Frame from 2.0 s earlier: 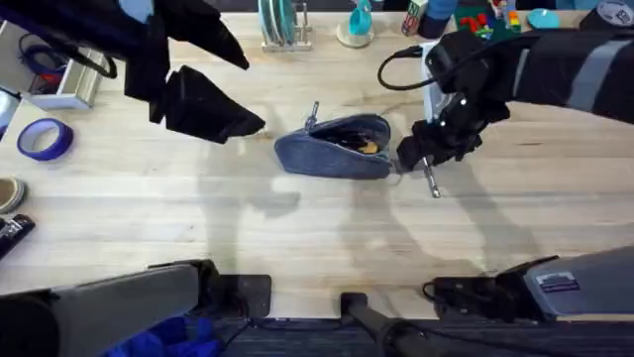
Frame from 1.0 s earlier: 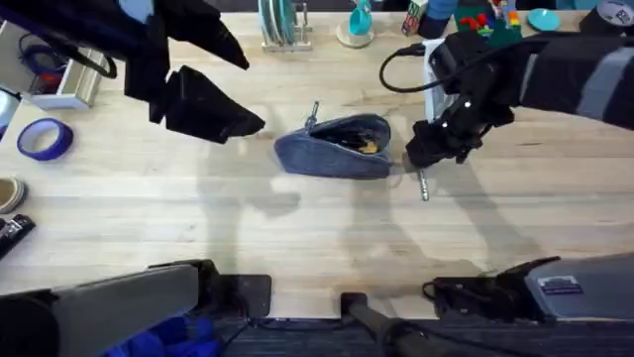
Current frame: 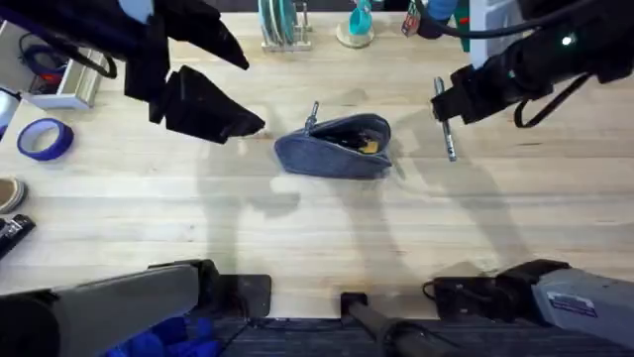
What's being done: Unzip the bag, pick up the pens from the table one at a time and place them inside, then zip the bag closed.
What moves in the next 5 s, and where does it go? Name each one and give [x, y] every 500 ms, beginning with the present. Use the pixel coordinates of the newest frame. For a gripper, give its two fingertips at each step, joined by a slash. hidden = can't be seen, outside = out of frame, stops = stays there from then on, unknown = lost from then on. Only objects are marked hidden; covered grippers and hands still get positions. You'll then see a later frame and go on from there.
silver pen with gray cap: [445, 119] [430, 115] [415, 111] [393, 114] [362, 122] [352, 131] [350, 134] [350, 135] stops
robot's right gripper: [442, 112]/[442, 112] [430, 105]/[430, 105] [411, 110]/[411, 110] [390, 110]/[390, 109] [359, 124]/[359, 123] [349, 133]/[349, 133] [347, 139]/[347, 137] [349, 158]/[343, 115] [346, 156]/[345, 113] [333, 118]/[347, 76] [353, 103]/[383, 65]

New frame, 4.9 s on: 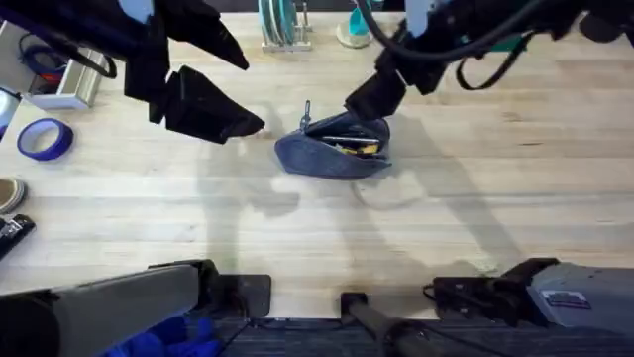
robot's left gripper: [248, 67]/[263, 116] [248, 67]/[263, 116] [248, 67]/[263, 117] [248, 67]/[263, 116] [239, 60]/[253, 113] [235, 51]/[243, 100] [247, 62]/[248, 102] [238, 81]/[237, 122] [242, 100]/[242, 135] [255, 107]/[254, 138] [271, 107]/[268, 140]
robot's right gripper: [346, 101]/[374, 62] [366, 121]/[399, 87] [369, 125]/[402, 93] [369, 125]/[402, 93] [370, 128]/[404, 96] stops

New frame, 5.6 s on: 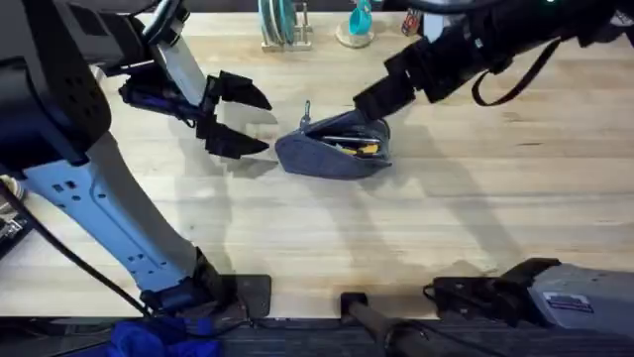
robot's right gripper: [361, 111]/[401, 87] [368, 92]/[418, 83] [359, 92]/[414, 88] [314, 86]/[370, 86] [284, 101]/[336, 97] [285, 115]/[335, 114] [286, 121]/[334, 122] [286, 121]/[334, 122] [283, 121]/[331, 121] [292, 123]/[324, 123] [307, 123]/[308, 123]

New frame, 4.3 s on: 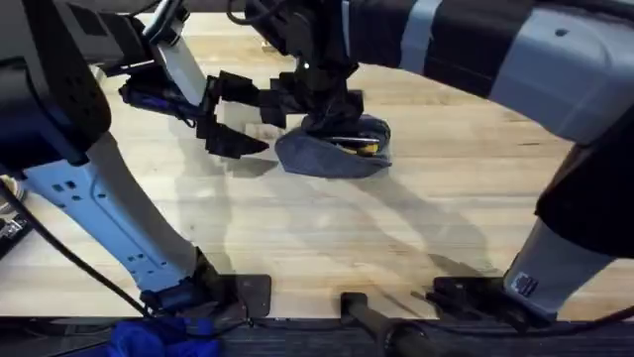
robot's left gripper: [271, 107]/[268, 140] [271, 107]/[268, 140] [271, 107]/[268, 140] [271, 107]/[268, 140] [271, 107]/[268, 140] [270, 108]/[268, 139] [270, 108]/[268, 139] [287, 113]/[282, 144] [293, 123]/[290, 138] [292, 130]/[292, 130] [294, 129]/[294, 129]
robot's right gripper: [286, 123]/[329, 123] [302, 123]/[314, 123] [308, 123]/[308, 123] [309, 122]/[309, 122] [309, 119]/[309, 119] [310, 120]/[310, 120] [310, 120]/[310, 120] [310, 119]/[310, 119] [310, 119]/[310, 119] [311, 118]/[311, 118] [317, 121]/[318, 121]

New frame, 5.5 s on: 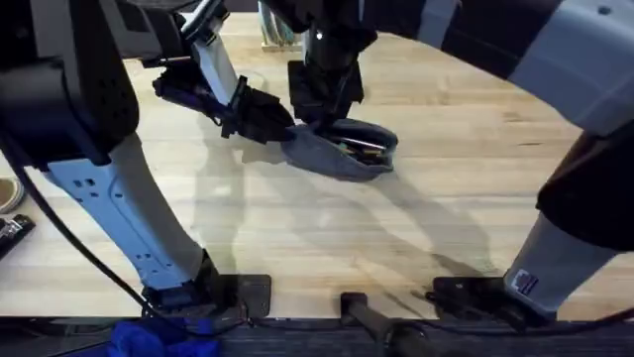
blue-gray zippered pencil bag: [340, 150] [341, 150] [342, 150] [343, 151] [348, 153] [352, 154] [356, 154] [380, 155] [408, 157] stops
silver pen with gray cap: [356, 141] [356, 141] [357, 141] [358, 141] [363, 142] [367, 144] [373, 143] [396, 144] [423, 146] stops
robot's right gripper: [319, 121]/[320, 121] [321, 121]/[321, 121] [323, 126]/[323, 126] [324, 126]/[325, 126] [329, 129]/[329, 129] [346, 133]/[346, 133] [361, 138]/[361, 138] [408, 133]/[409, 133] [413, 141]/[413, 141] stops

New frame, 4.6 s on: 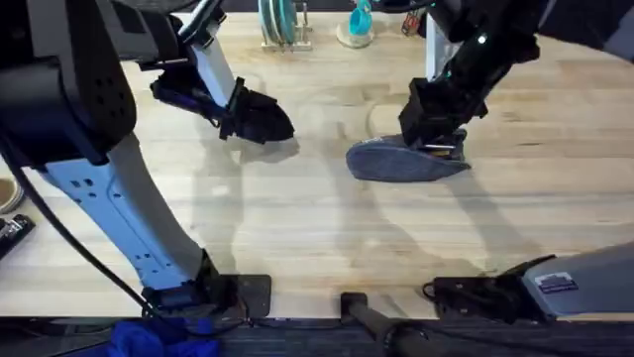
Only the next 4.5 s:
robot's left gripper: [293, 129]/[293, 129] [293, 129]/[293, 129] [296, 114]/[289, 147] [296, 111]/[290, 145] [299, 99]/[296, 129] [299, 95]/[297, 125] [330, 107]/[323, 140] [362, 124]/[349, 159] [369, 123]/[357, 156] [373, 127]/[363, 156]

